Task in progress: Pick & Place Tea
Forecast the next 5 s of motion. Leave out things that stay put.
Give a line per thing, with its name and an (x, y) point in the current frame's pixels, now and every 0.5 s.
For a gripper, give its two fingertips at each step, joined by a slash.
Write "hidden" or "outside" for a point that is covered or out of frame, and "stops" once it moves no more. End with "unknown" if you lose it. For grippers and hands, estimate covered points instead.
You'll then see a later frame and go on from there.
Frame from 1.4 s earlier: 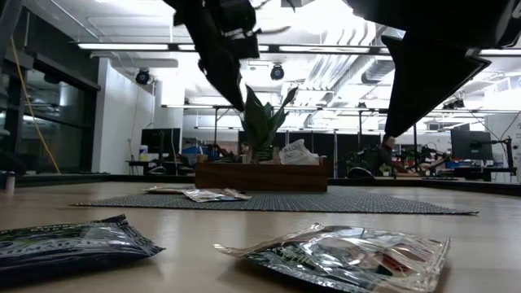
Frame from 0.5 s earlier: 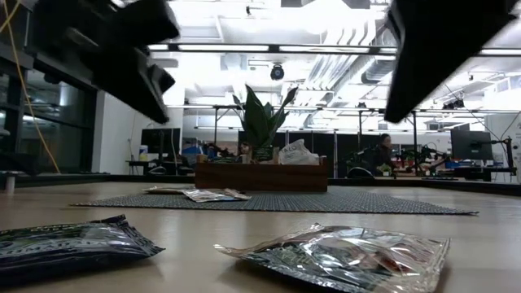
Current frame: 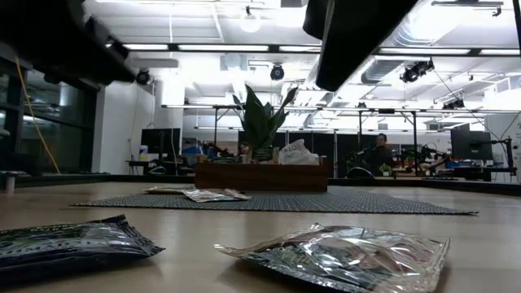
silver and orange tea packet: (342, 257) (330, 257) (317, 258) (269, 258) (180, 216) (152, 209) (144, 205) (140, 203) (142, 203) (146, 203) (147, 203)
dark blue and green tea packet: (69, 249) (69, 249) (69, 249) (60, 250) (49, 248) stops
robot's left gripper: (135, 73)/(135, 73) (103, 86)/(103, 86) (106, 86)/(106, 86) (107, 83)/(107, 83) (112, 84)/(112, 84) (99, 127)/(99, 127) (81, 155)/(86, 135) (78, 200)/(94, 178) (79, 201)/(96, 179) (91, 200)/(107, 177) (96, 213)/(114, 193)
robot's right gripper: (330, 84)/(330, 84) (376, 178)/(376, 178) (358, 234)/(358, 234) outside (193, 217)/(193, 217) (168, 211)/(168, 211) (156, 196)/(156, 196) (148, 191)/(148, 191) (141, 193)/(141, 193) (154, 203)/(154, 203) (155, 204)/(155, 204)

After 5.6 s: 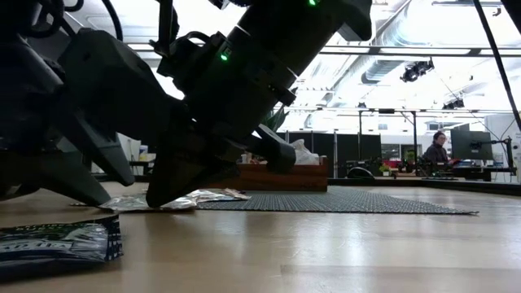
silver and orange tea packet: (147, 202) (149, 200) (150, 199) (160, 195) (189, 168) (228, 116) (241, 120) (248, 129) (253, 139) (257, 150) (259, 155)
robot's left gripper: (102, 230)/(121, 211) (123, 220)/(136, 206) (129, 213)/(129, 213) (133, 209)/(133, 209) (161, 169)/(161, 169) (209, 114)/(209, 114) (228, 104)/(228, 104) (234, 131)/(234, 131) (252, 121)/(252, 121) (255, 129)/(255, 129) (246, 137)/(246, 137)
robot's right gripper: (154, 205)/(154, 205) (153, 206)/(153, 206) (153, 207)/(153, 207) (172, 153)/(172, 153) (319, 120)/(319, 120) (364, 172)/(364, 172) (356, 209)/(356, 209) (351, 209)/(351, 209) stops

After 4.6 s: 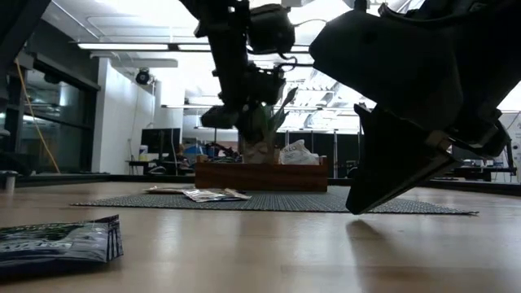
robot's left gripper: (250, 134)/(250, 134) (247, 137)/(247, 137) (249, 139)/(249, 139) (250, 130)/(246, 138) (240, 97)/(238, 100) (196, 116)/(194, 115) (179, 143)/(175, 140) (186, 151)/(185, 151) (200, 172)/(200, 172) stops
robot's right gripper: (351, 208)/(351, 208) (351, 208)/(351, 208) (352, 209)/(352, 209) (352, 209)/(352, 209) (352, 209)/(352, 209) (345, 208)/(345, 208) (334, 204)/(334, 204) (289, 180)/(289, 180) (285, 178)/(285, 178) (282, 175)/(282, 175) (256, 149)/(257, 149)

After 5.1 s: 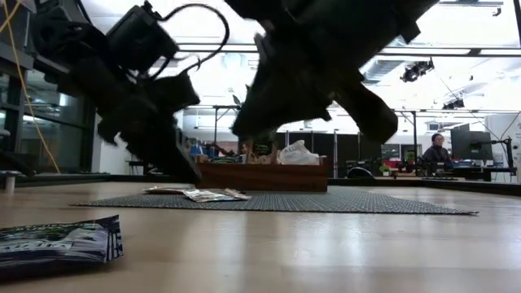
silver and orange tea packet: (216, 195) (217, 195) (219, 194) (219, 194) (219, 194) (219, 194) (219, 194) (218, 193) (216, 193) (215, 193) (222, 174)
robot's left gripper: (200, 179)/(200, 179) (201, 195)/(201, 195) (201, 199)/(201, 199) (201, 199)/(201, 199) (202, 198)/(202, 198) (202, 197)/(202, 197) (202, 197)/(202, 197) (202, 198)/(202, 198) (201, 198)/(201, 198) (200, 190)/(200, 190) (191, 173)/(191, 173)
robot's right gripper: (237, 133)/(237, 133) (203, 94)/(203, 94) (220, 153)/(220, 153) (255, 191)/(255, 191) (252, 187)/(258, 190) (231, 174)/(260, 191) (225, 175)/(254, 192) (214, 187)/(242, 205) (230, 199)/(231, 200) (230, 198)/(230, 198) (228, 186)/(228, 186)

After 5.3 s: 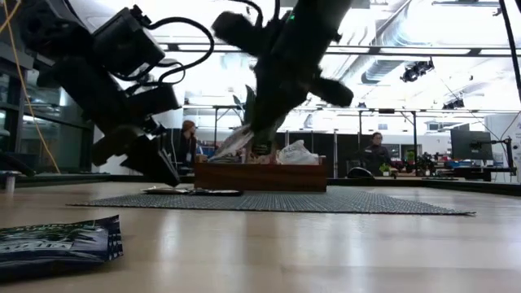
silver and orange tea packet: (234, 142) (261, 105) (269, 97) (266, 113) (263, 124) (262, 139) (262, 151) (264, 155) (264, 164) stops
robot's right gripper: (252, 134)/(252, 134) (281, 89)/(281, 89) (289, 96)/(289, 96) (275, 102)/(275, 102) (281, 115)/(281, 115) (269, 121)/(269, 121) (273, 138)/(273, 138) (276, 139)/(275, 139) (272, 141)/(269, 137) (268, 119)/(268, 118) (247, 101)/(250, 100)

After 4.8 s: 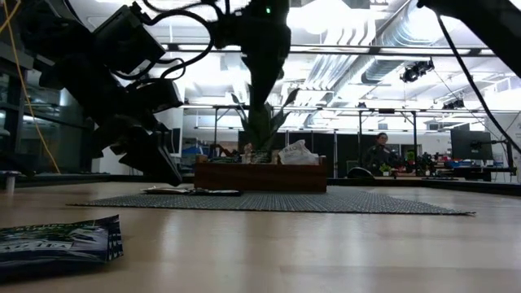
robot's left gripper: (179, 182)/(179, 182) (178, 182)/(178, 182) (172, 187)/(172, 187) (182, 180)/(182, 180) (186, 174)/(186, 174) (186, 174)/(186, 174) (189, 174)/(189, 174) (192, 178)/(199, 172) (193, 189)/(202, 181) (208, 185)/(216, 177) (208, 184)/(208, 184)
robot's right gripper: (260, 110)/(261, 109) (246, 94)/(250, 92) (257, 149)/(258, 148) (228, 165)/(228, 165) (228, 170)/(228, 170) (230, 191)/(230, 191) (238, 198)/(238, 198) (239, 199)/(239, 199) (234, 195)/(234, 195) stops

